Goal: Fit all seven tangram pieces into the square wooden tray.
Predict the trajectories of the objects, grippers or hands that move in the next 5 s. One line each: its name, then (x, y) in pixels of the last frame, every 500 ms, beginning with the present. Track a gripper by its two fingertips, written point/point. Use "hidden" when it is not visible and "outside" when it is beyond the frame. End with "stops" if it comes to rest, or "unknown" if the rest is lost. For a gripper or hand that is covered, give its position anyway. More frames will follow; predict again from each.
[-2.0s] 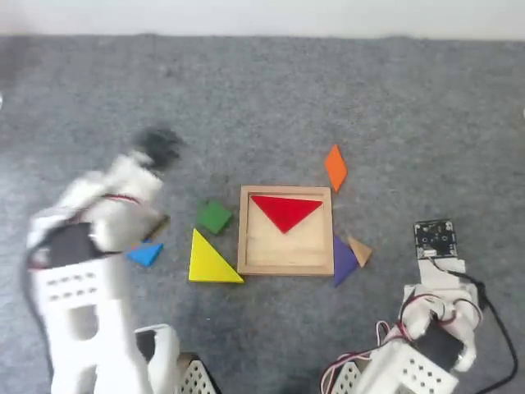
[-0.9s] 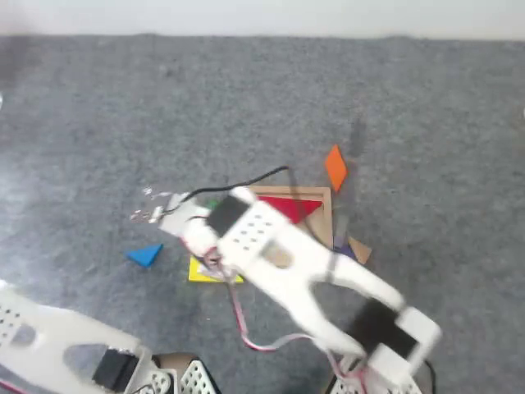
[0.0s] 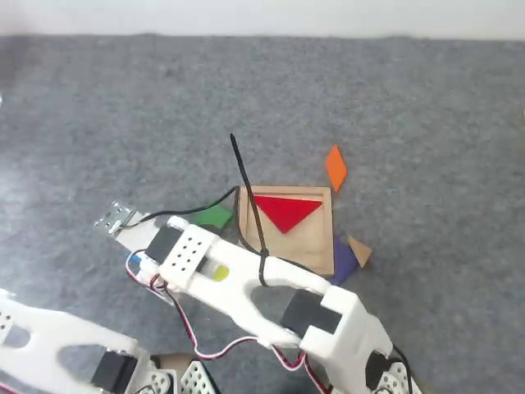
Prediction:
yellow large triangle: (210, 263) (210, 262) (211, 262) (213, 262) (217, 262) (221, 262) (220, 262) (219, 262) (220, 263) (233, 244) (253, 220)
right gripper: (193, 280)/(213, 254) (195, 278)/(215, 253) (197, 275)/(217, 252) (202, 271)/(222, 249) (209, 267)/(228, 245) (216, 262)/(235, 241) (203, 273)/(226, 253) (206, 271)/(226, 253) (210, 263)/(229, 249) (223, 239)/(243, 226) (242, 215)/(262, 203)

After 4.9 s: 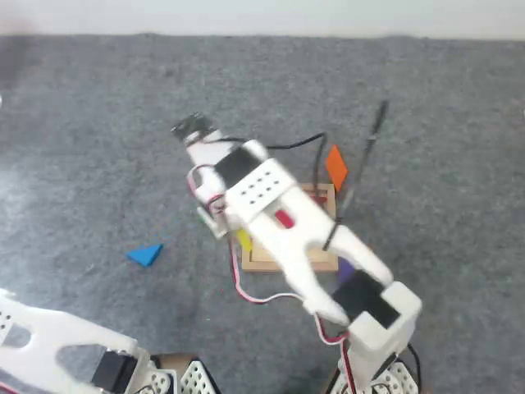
yellow large triangle: (249, 218) (270, 228) (274, 230) (286, 231) (274, 228) (264, 226) stops
left gripper: outside outside outside outside outside outside outside (72, 162)/(117, 161) (163, 183)/(210, 186) (177, 196)/(224, 195) (181, 204)/(228, 206)
right gripper: (238, 213)/(258, 200) (259, 225)/(281, 214) (262, 230)/(284, 220) (273, 232)/(295, 221) (254, 238)/(278, 227) (252, 229)/(277, 218) (332, 193)/(358, 187) (379, 200)/(406, 197) (350, 200)/(376, 193) (339, 200)/(364, 190) (331, 180)/(357, 171)

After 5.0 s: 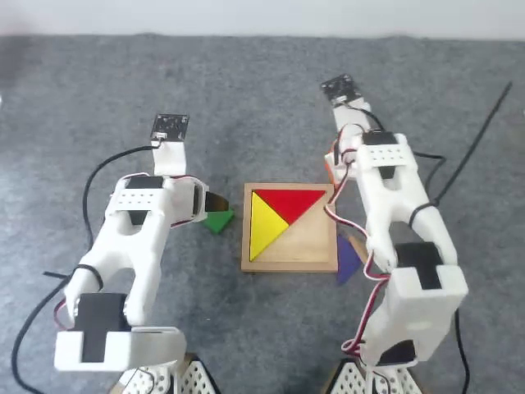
yellow large triangle: (264, 226) (264, 226) (264, 226) (264, 226) (264, 226) (264, 226) (264, 226) (264, 226) (264, 226) (270, 224) (275, 222)
orange parallelogram: (336, 168) (336, 168) (336, 172) (340, 196) (331, 223) (319, 233) (318, 233) (317, 231) (317, 232) (323, 222) (327, 214)
purple medium triangle: (347, 259) (347, 259) (347, 259) (347, 259) (347, 259) (347, 259) (347, 259) (347, 259) (347, 259) (353, 258) (358, 257)
right gripper: (331, 180)/(357, 171) (325, 176)/(350, 167) (325, 172)/(347, 165) (328, 186)/(349, 179) (320, 212)/(340, 204) (309, 226)/(329, 218) (309, 224)/(330, 218) (309, 222)/(330, 217) (305, 231)/(327, 222) (312, 218)/(335, 210) (327, 211)/(350, 205)

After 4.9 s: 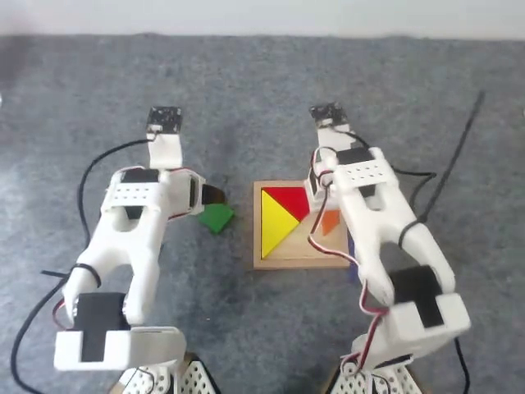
purple medium triangle: (358, 257) (358, 257) (358, 257) (358, 257) (358, 259) (358, 263) (358, 268) (357, 272) stops
right gripper: (318, 207)/(341, 200) (361, 229)/(385, 223) (373, 242)/(392, 228) (370, 250)/(381, 231) (367, 254)/(375, 233) (367, 255)/(372, 235) (371, 257)/(373, 235) (375, 258)/(375, 236) (376, 259)/(375, 236) (371, 256)/(369, 234) (370, 255)/(369, 233)

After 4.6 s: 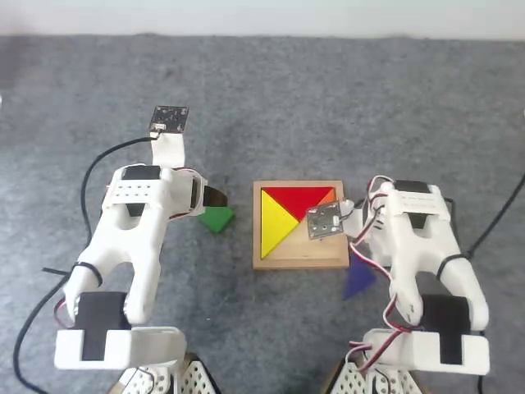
green square: (216, 215) (216, 215) (216, 215) (216, 215) (216, 215) (216, 215) (216, 215) (216, 215) (216, 215) (216, 215) (205, 210)
left gripper: (180, 199)/(227, 202) (172, 197)/(218, 198) (163, 195)/(210, 193) (156, 194)/(203, 190) (157, 196)/(204, 193) (157, 196)/(204, 193) (148, 195)/(194, 191) (148, 196)/(192, 198) (187, 203)/(224, 217) (201, 207)/(233, 223) (193, 203)/(222, 216)
right gripper: (370, 255)/(367, 234) (369, 255)/(369, 232) (369, 254)/(370, 231) (369, 255)/(372, 231) (372, 259)/(371, 236) (373, 253)/(372, 236) (366, 241)/(368, 225) (340, 230)/(348, 217) (321, 230)/(333, 219) stops

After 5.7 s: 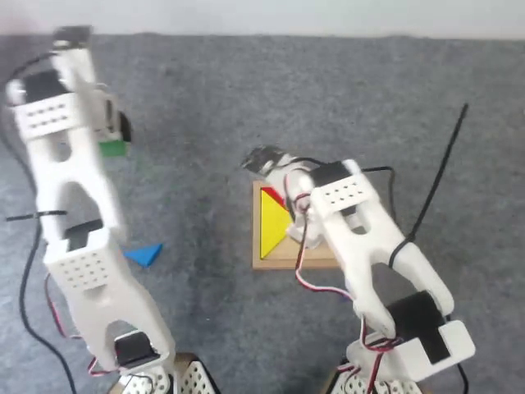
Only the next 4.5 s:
green square: (112, 144) (57, 146) (44, 147) (44, 146) (44, 146) (43, 145) (54, 142) (81, 145) (176, 189) (248, 257)
left gripper: (99, 140)/(128, 138) (45, 144)/(73, 138) (32, 145)/(61, 140) (32, 145)/(60, 140) (31, 144)/(60, 139) (31, 144)/(60, 139) (42, 140)/(70, 136) (69, 143)/(97, 142) (164, 183)/(191, 192) (238, 250)/(262, 269)
right gripper: (311, 237)/(322, 226) (308, 241)/(309, 226) (308, 240)/(312, 225) (306, 234)/(314, 225) (304, 229)/(316, 224) (301, 224)/(317, 224) (306, 213)/(326, 213) (323, 208)/(346, 209) (382, 230)/(406, 232) (393, 242)/(417, 242)

